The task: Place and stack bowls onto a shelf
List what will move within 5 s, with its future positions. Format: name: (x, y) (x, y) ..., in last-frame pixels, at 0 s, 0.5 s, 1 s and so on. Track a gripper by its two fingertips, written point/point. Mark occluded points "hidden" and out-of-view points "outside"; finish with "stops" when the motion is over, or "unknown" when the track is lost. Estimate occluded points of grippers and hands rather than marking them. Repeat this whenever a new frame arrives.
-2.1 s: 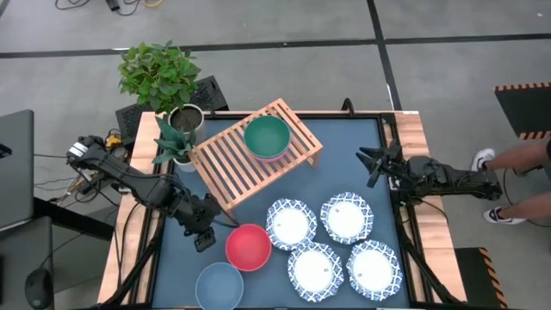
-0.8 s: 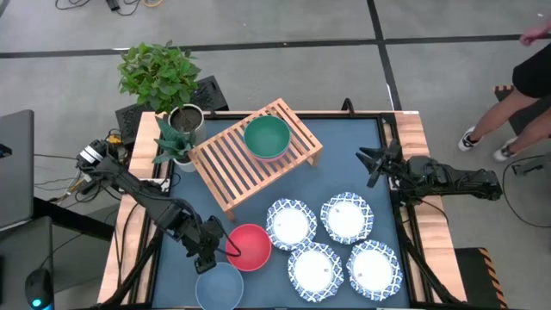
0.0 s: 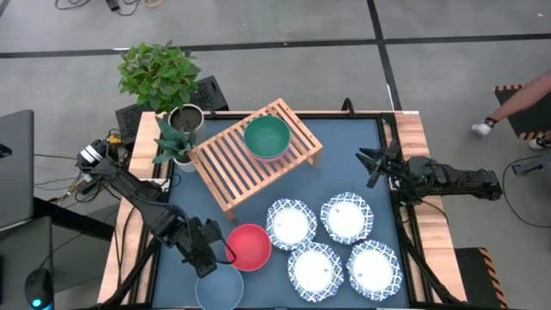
blue bowl: (220, 287) (220, 287) (220, 287) (220, 287) (220, 287) (218, 288) (214, 293) (211, 297) (221, 276) (250, 214) (254, 122)
robot's left gripper: (209, 249)/(214, 263) (209, 253)/(214, 267) (208, 258)/(214, 272) (211, 259)/(217, 273) (206, 266)/(212, 280) (207, 269)/(210, 278) (208, 274)/(208, 275) (206, 284)/(206, 284) (210, 267)/(210, 267) (232, 199)/(232, 199) (233, 123)/(233, 123)

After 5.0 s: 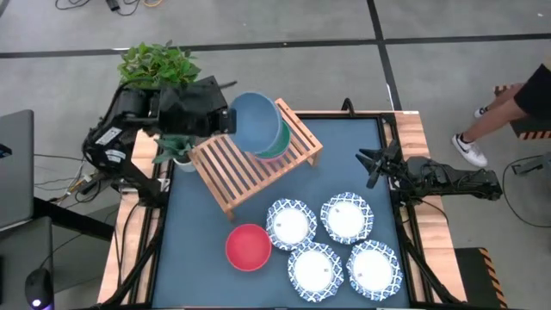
blue bowl: (254, 122) (262, 125) (261, 125) (259, 122) (258, 119) (259, 122) (262, 125) (262, 126) (264, 130) stops
robot's left gripper: (233, 123)/(233, 123) (244, 123)/(244, 123) (239, 125)/(239, 125) (239, 120)/(239, 120) (238, 118)/(238, 118) (240, 124)/(240, 124) (242, 125)/(242, 125) (243, 125)/(243, 125) (245, 129)/(245, 129) stops

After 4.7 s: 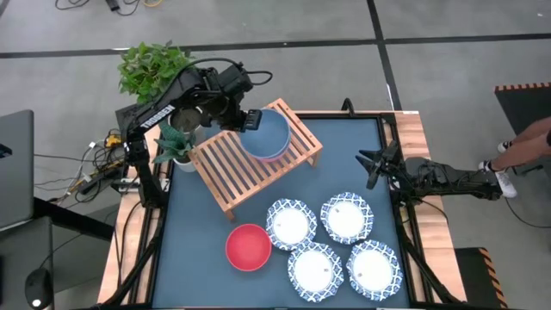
robot's left gripper: (245, 132)/(245, 132) (245, 132)/(245, 132) (244, 129)/(244, 129) (246, 131)/(246, 131) (245, 129)/(248, 129) (243, 127)/(250, 128) (242, 114)/(249, 116) (252, 114)/(257, 120) (244, 116)/(247, 124) (247, 128)/(251, 137) (257, 134)/(258, 143)

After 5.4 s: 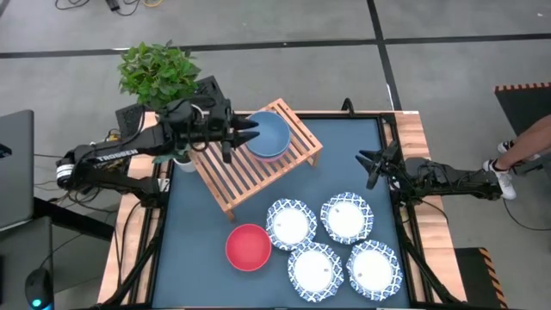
robot's left gripper: (259, 125)/(259, 133) (257, 124)/(258, 131) (253, 120)/(255, 125) (252, 120)/(254, 125) (243, 121)/(244, 126) (241, 184)/(238, 190) (230, 218)/(229, 225) (246, 234)/(245, 241) (261, 245)/(259, 252) (264, 240)/(261, 249) (265, 234)/(261, 248)

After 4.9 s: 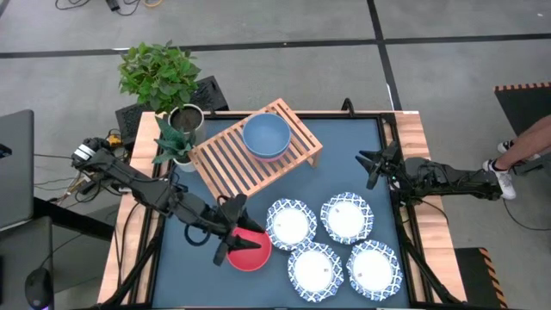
red bowl: (248, 247) (248, 247) (248, 247) (248, 247) (248, 247) (248, 247) (248, 249) (247, 251) (247, 254) (250, 245) (257, 213)
robot's left gripper: (265, 234)/(261, 247) (267, 225)/(265, 241) (233, 259)/(232, 274) (245, 259)/(241, 275) (245, 266)/(241, 281) (246, 263)/(242, 277) (245, 262)/(243, 273) (245, 270)/(245, 270) (246, 286)/(246, 286) (247, 276)/(247, 276) (261, 262)/(261, 263)

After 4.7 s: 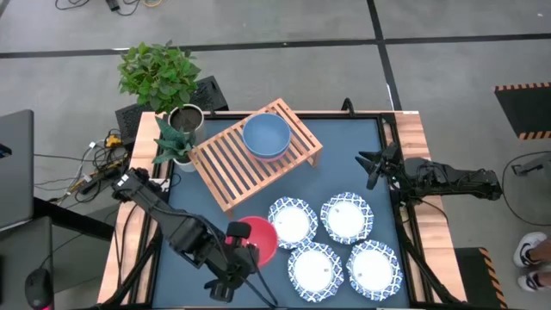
red bowl: (253, 242) (260, 194) (266, 146) (266, 121) (265, 108) (267, 112) (266, 117) (265, 122) (264, 126) stops
robot's left gripper: (247, 269)/(247, 269) (269, 254)/(269, 254) (276, 186)/(276, 186) (256, 139)/(256, 139) (260, 135)/(260, 135) (260, 138)/(260, 138) (256, 141)/(256, 141) (252, 146)/(252, 146) (255, 148)/(255, 148) stops

